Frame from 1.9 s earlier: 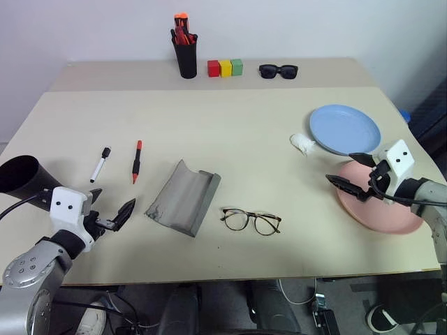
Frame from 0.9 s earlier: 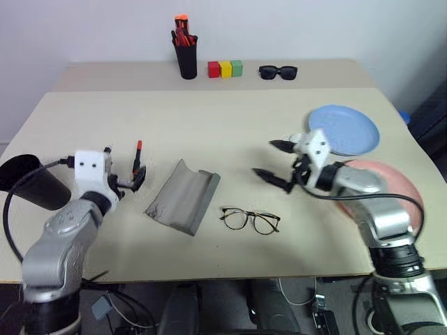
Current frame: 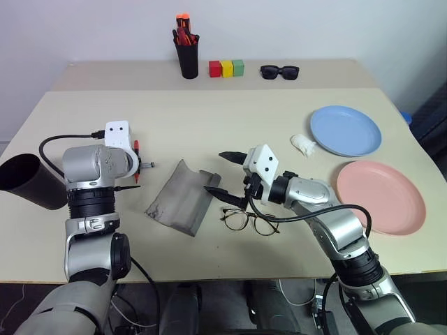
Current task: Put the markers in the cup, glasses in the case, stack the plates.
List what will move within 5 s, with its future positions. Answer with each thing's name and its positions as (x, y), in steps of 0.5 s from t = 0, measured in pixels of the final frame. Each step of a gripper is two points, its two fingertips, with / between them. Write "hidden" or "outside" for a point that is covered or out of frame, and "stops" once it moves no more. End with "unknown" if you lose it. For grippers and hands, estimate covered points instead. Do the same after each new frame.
red and black pen: (137, 162) (27, 139) (12, 138) hidden (29, 165) (29, 165) (29, 165) (29, 165) (29, 165) (34, 163) (38, 161)
white marker with black cap: hidden (107, 160) (107, 160) (107, 160) (103, 162) (103, 163) (108, 161) (105, 161) (103, 156) (4, 158) (24, 155)
left gripper: (133, 163)/(138, 164) (24, 138)/(29, 139) (10, 140)/(16, 141) (2, 104)/(31, 96) (63, 138)/(87, 135) (72, 150)/(100, 148) (15, 126)/(66, 121) (96, 163)/(113, 162) (101, 156)/(106, 156) (1, 156)/(6, 156) (18, 153)/(25, 153)
right gripper: (219, 154)/(203, 186) (214, 154)/(200, 188) (210, 154)/(197, 188) (210, 154)/(197, 188) (211, 153)/(197, 187) (212, 153)/(198, 186) (212, 154)/(198, 187) (209, 154)/(196, 187) (212, 155)/(197, 188) (210, 146)/(195, 180) (202, 144)/(188, 179)

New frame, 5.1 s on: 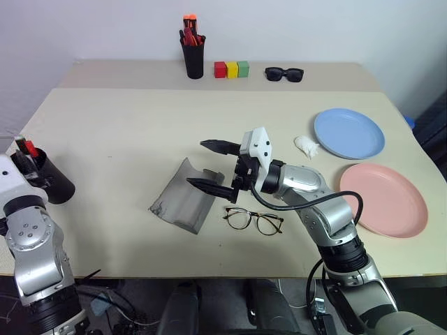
white marker with black cap: (28, 155) (42, 172) (36, 177) stops
gray glasses case: (184, 198) (184, 198) (184, 198) (191, 184) (204, 184) (202, 184) (203, 184) (203, 183) (201, 181) stops
tortoiseshell eyeglasses: (251, 221) (251, 221) (251, 221) (251, 221) (251, 221) (252, 219) (252, 213) (253, 212) (248, 201) (224, 158) (206, 184)
left gripper: (21, 152)/(29, 152) (94, 108)/(136, 114) (197, 192)/(217, 211) (200, 200)/(204, 203) (198, 203)/(201, 208) (196, 177)/(200, 200) (175, 177)/(187, 199) (167, 188)/(181, 208) (162, 188)/(178, 207) (136, 190)/(154, 206) (129, 193)/(149, 207)
right gripper: (200, 143)/(186, 179) (221, 141)/(207, 174) (265, 158)/(253, 191) (265, 160)/(253, 193) (254, 186)/(251, 223) (252, 194)/(249, 221) (249, 203)/(249, 211) (252, 192)/(250, 218) (244, 194)/(245, 196) (226, 149)/(226, 154) (207, 177)/(206, 181)

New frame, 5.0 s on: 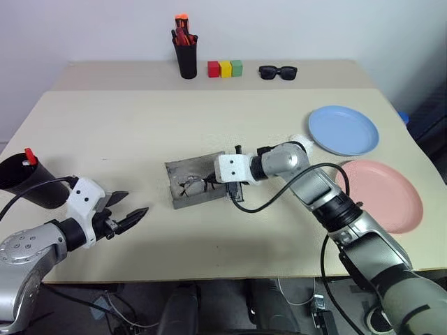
gray glasses case: (199, 180) (206, 182) (208, 191) (211, 199) stops
blue plate: (345, 130) (345, 130) (345, 130) (345, 130) (346, 129) (347, 127) (363, 114) (390, 157) (381, 194) stops
crumpled white tissue: (302, 144) hidden hidden (302, 144) (302, 144) (302, 144) (302, 144) (302, 144) (302, 144) (303, 143) (367, 173)
left gripper: (129, 193)/(149, 207) (149, 156)/(153, 158) (171, 171)/(174, 174) (192, 185)/(195, 190) (199, 186)/(203, 190) (195, 167)/(198, 171) (193, 158)/(198, 162) (195, 163)/(199, 167) (193, 164)/(196, 168) (184, 171)/(188, 174) (178, 162)/(182, 165)
right gripper: (207, 177)/(206, 181) (205, 149)/(209, 175) (234, 153)/(232, 178) (263, 158)/(255, 181) (286, 154)/(277, 172) (310, 145)/(306, 154) (335, 135)/(332, 141) (351, 157)/(347, 165) (306, 141)/(295, 154) (306, 143)/(302, 147) (372, 174)/(367, 179)

